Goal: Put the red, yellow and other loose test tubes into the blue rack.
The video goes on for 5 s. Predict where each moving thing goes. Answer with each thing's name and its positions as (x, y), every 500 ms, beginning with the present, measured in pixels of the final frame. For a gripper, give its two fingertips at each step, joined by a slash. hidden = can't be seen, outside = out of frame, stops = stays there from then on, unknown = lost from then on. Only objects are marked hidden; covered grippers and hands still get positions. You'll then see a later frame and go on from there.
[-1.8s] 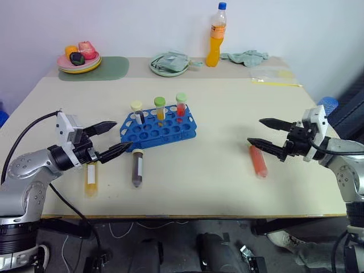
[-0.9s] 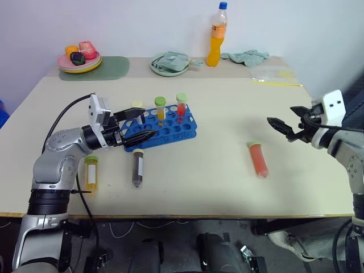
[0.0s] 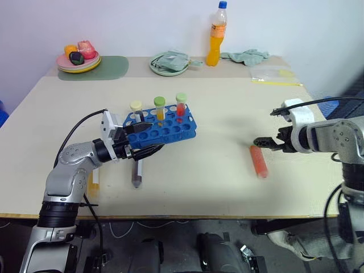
red test tube with green cap: (258, 160) (254, 158) (254, 158) (253, 158) (248, 156) (231, 135) (197, 97) (187, 104) (178, 110) (176, 112) (179, 116)
yellow test tube with green cap: (94, 177) (90, 180) (90, 180) (89, 180) (88, 181) (87, 180) (87, 180) (86, 182) (86, 182) (92, 179) (98, 178)
dark test tube with cream cap: (138, 168) (133, 169) (133, 169) (133, 169) (133, 169) (133, 169) (133, 169) (131, 170) stops
left gripper: (153, 124)/(165, 144) (154, 124)/(166, 145) (153, 135)/(161, 158) (153, 144)/(158, 170) (154, 146)/(159, 173) (151, 140)/(158, 166) (142, 132)/(152, 155) (138, 130)/(150, 153) (138, 126)/(151, 149) (150, 114)/(166, 138) (152, 115)/(168, 138)
right gripper: (276, 136)/(254, 142) (266, 144)/(245, 151) (259, 146)/(239, 153) (254, 148)/(238, 155) (248, 148)/(240, 154) (234, 128)/(224, 133) (204, 92)/(189, 95) (193, 99)/(180, 103) (183, 105)/(171, 110) (181, 107)/(170, 111) (186, 108)/(172, 111)

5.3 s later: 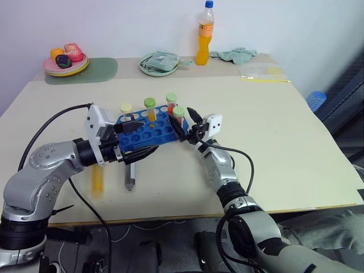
red test tube with green cap: (178, 121) (178, 121) (181, 121) (182, 121) (182, 121) (182, 121) (184, 121) (184, 121) (184, 121) (186, 121) (188, 122)
yellow test tube with green cap: (98, 179) (99, 179) (102, 176) (104, 175) (104, 175) (104, 175) (104, 175) (96, 176) (84, 158) (82, 126) (133, 112)
dark test tube with cream cap: (130, 171) (130, 171) (132, 170) (133, 169) (133, 169) (133, 169) (134, 169) (134, 169) (134, 169) (136, 168) (138, 168)
left gripper: (144, 123)/(159, 146) (121, 139)/(133, 162) (104, 151)/(116, 173) (101, 160)/(116, 178) (90, 149)/(111, 160) (87, 155)/(110, 158) (89, 161)/(105, 165) (93, 167)/(107, 173) (83, 153)/(97, 157) (77, 126)/(90, 129) (126, 109)/(141, 115)
right gripper: (187, 107)/(169, 114) (215, 100)/(197, 113) (218, 110)/(205, 130) (224, 127)/(224, 159) (225, 129)/(229, 163) (219, 133)/(223, 165) (216, 136)/(218, 167) (215, 136)/(216, 167) (215, 136)/(215, 167) (216, 136)/(215, 166) (217, 129)/(214, 158)

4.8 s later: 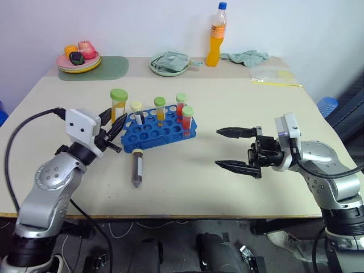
yellow test tube with green cap: (118, 110) (155, 115) (166, 114) (169, 118) (165, 125) stops
left gripper: (113, 107)/(127, 113) (147, 112)/(162, 117) (163, 109)/(173, 114) (166, 114)/(177, 119) (151, 111)/(172, 122) (137, 112)/(159, 126) (124, 130)/(147, 139) (120, 147)/(142, 149) (129, 153)/(146, 156) (136, 156)/(151, 161) (139, 157)/(150, 160)
right gripper: (216, 131)/(214, 162) (218, 125)/(214, 152) (224, 121)/(218, 149) (228, 121)/(222, 149) (228, 119)/(222, 148) (226, 119)/(220, 147) (221, 118)/(217, 146) (217, 120)/(211, 147) (216, 121)/(210, 148) stops

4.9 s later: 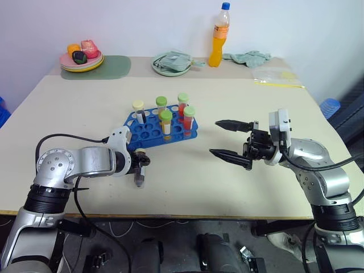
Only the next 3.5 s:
dark test tube with cream cap: (140, 168) (142, 158) (137, 134) (135, 118) (141, 120) (143, 124) (143, 127) (143, 129)
left gripper: (139, 159)/(150, 162) (138, 151)/(150, 153) (132, 125)/(145, 129) (129, 110)/(142, 116) (136, 114)/(148, 119) (129, 117)/(143, 122) (118, 118)/(136, 125) (111, 123)/(133, 135)
right gripper: (214, 123)/(209, 150) (214, 122)/(209, 149) (216, 123)/(211, 150) (217, 123)/(213, 150) (220, 121)/(216, 147) (222, 120)/(216, 146) stops

